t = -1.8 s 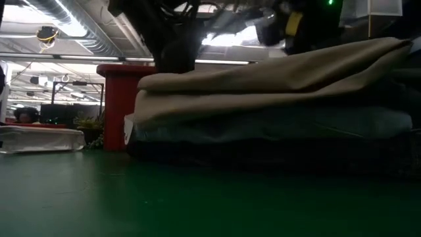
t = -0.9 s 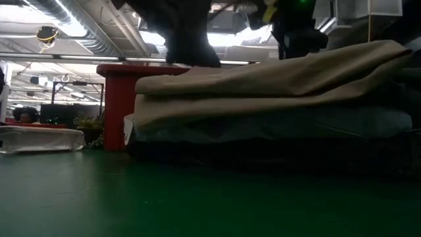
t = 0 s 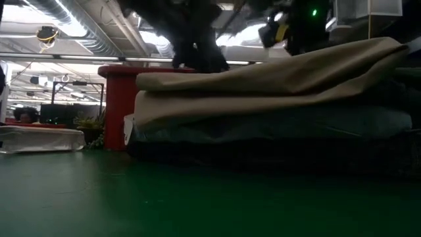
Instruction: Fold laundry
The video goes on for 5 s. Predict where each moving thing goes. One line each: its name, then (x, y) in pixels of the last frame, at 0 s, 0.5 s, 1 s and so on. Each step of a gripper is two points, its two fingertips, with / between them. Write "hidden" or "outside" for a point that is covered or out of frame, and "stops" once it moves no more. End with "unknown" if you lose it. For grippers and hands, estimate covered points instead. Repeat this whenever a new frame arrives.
folded khaki pants: (271, 82) (271, 82) (271, 82) (271, 83) (271, 84) (276, 80) (270, 71) (270, 71) (270, 71) (272, 71) (280, 72)
folded light blue jeans: (271, 124) (271, 124) (271, 124) (270, 125) (270, 125) (266, 126) (260, 121) (260, 121) (260, 121) (263, 121) (271, 122)
folded dark jeans: (275, 155) (275, 155) (275, 155) (275, 155) (275, 155) (268, 157) (260, 160) (260, 160) (260, 160) (262, 160) (270, 159)
left gripper: (216, 78)/(226, 74) (154, 56)/(160, 53) (117, 108)/(124, 105) (104, 126)/(114, 124) (91, 145)/(104, 142) (56, 143)/(69, 138) (20, 161)/(33, 158) (34, 148)/(51, 147) (48, 139)/(67, 138) (56, 144)/(77, 136) (62, 147)/(89, 125)
right gripper: (291, 69)/(300, 70) (324, 54)/(332, 55) outside outside outside outside outside outside outside outside outside

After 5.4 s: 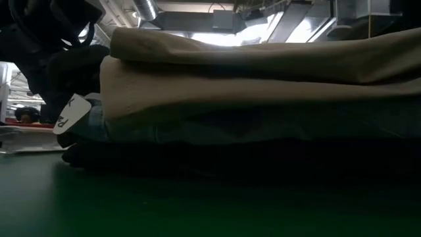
folded khaki pants: (280, 72) (280, 72) (280, 72) (273, 67) (251, 49) (238, 39) (241, 41) (241, 42) (242, 42) (260, 34) hidden
folded light blue jeans: (271, 122) (271, 122) (271, 122) (267, 119) (254, 109) (247, 105) (249, 106) (249, 107) (250, 107) (263, 105) (258, 64)
folded dark jeans: (270, 159) (270, 159) (270, 159) (266, 160) (255, 161) (250, 161) (251, 161) (251, 161) (251, 161) (262, 163) (258, 126)
left gripper: (62, 147)/(89, 125) (62, 147)/(89, 125) (62, 147)/(89, 125) (65, 147)/(89, 122) (72, 147)/(89, 115) (76, 148)/(89, 109) (76, 148)/(89, 109) (76, 148)/(89, 109) (76, 146)/(89, 109) (82, 125)/(89, 105) (109, 76)/(113, 58)

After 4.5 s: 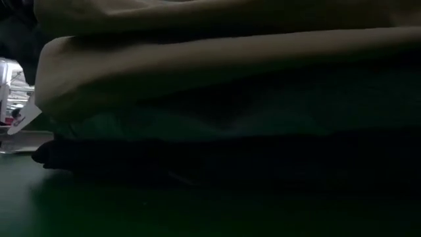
folded khaki pants: (260, 34) hidden hidden hidden hidden hidden hidden (227, 45) (222, 50) stops
folded light blue jeans: (263, 105) (258, 64) (253, 23) (253, 5) (253, 2) (251, 3) (245, 24) (234, 96) (235, 116) stops
folded dark jeans: (262, 163) (258, 126) (253, 89) (251, 67) (242, 61) (236, 61) (237, 83) (233, 140) (228, 155) stops
left gripper: (82, 125)/(89, 105) (109, 76)/(113, 58) (135, 26)/(138, 10) outside outside outside (135, 16)/(138, 3) (85, 72)/(88, 56) (70, 99)/(73, 82) (68, 102)/(71, 86) (67, 102)/(70, 86)

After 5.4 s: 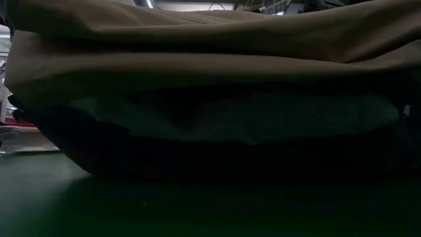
folded khaki pants: (220, 50) (222, 52) (217, 45) (211, 21) hidden hidden hidden hidden hidden hidden hidden
folded light blue jeans: (236, 117) (236, 117) (238, 114) (227, 101) (214, 71) (205, 33) (184, 5) (194, 0) hidden hidden hidden
folded dark jeans: (227, 156) (227, 156) (229, 159) (224, 159) (214, 142) (205, 113) (191, 87) (192, 67) (192, 53) (193, 43) (195, 39)
left gripper: (66, 102)/(69, 86) (68, 102)/(71, 86) (49, 102)/(53, 86) outside outside outside outside outside outside outside outside

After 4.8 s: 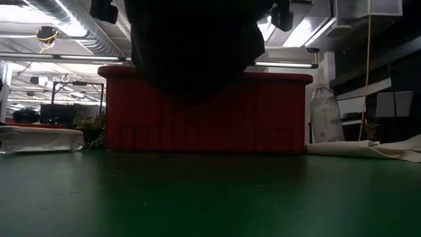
folded khaki pants: hidden hidden hidden hidden hidden hidden hidden hidden hidden (198, 19) (196, 39)
folded light blue jeans: hidden hidden hidden hidden hidden hidden hidden hidden (205, 18) (202, 42) (199, 60)
folded dark jeans: (195, 40) (195, 38) (197, 35) (197, 33) (196, 28) (196, 19) (200, 23) (206, 36) (208, 51) (203, 69) (199, 82)
left gripper: outside outside outside outside outside outside outside outside (176, 25)/(177, 16) (177, 47)/(179, 38) (174, 70)/(176, 62)
right gripper: outside outside outside outside outside outside outside outside (236, 23)/(235, 13) (226, 43)/(224, 34) (222, 65)/(219, 56)

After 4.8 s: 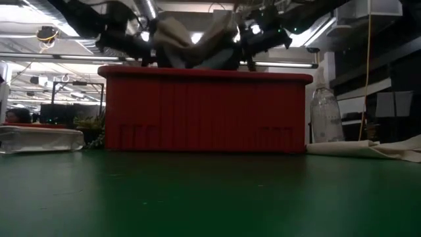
left gripper: (176, 63)/(178, 55) (170, 81)/(173, 72) (164, 99)/(168, 90) (164, 95)/(169, 84) (164, 92)/(172, 80) (167, 89)/(176, 80) (169, 86)/(181, 79) (177, 77)/(188, 71) (185, 66)/(195, 62) (190, 60)/(199, 57) (181, 72)/(190, 69)
right gripper: (220, 58)/(218, 49) (224, 77)/(221, 68) (227, 95)/(224, 87) (235, 93)/(229, 84) (238, 91)/(230, 82) (233, 87)/(225, 79) (228, 83)/(220, 77) (234, 79)/(226, 73) (243, 75)/(234, 69) (248, 72)/(239, 67) (238, 79)/(229, 74)

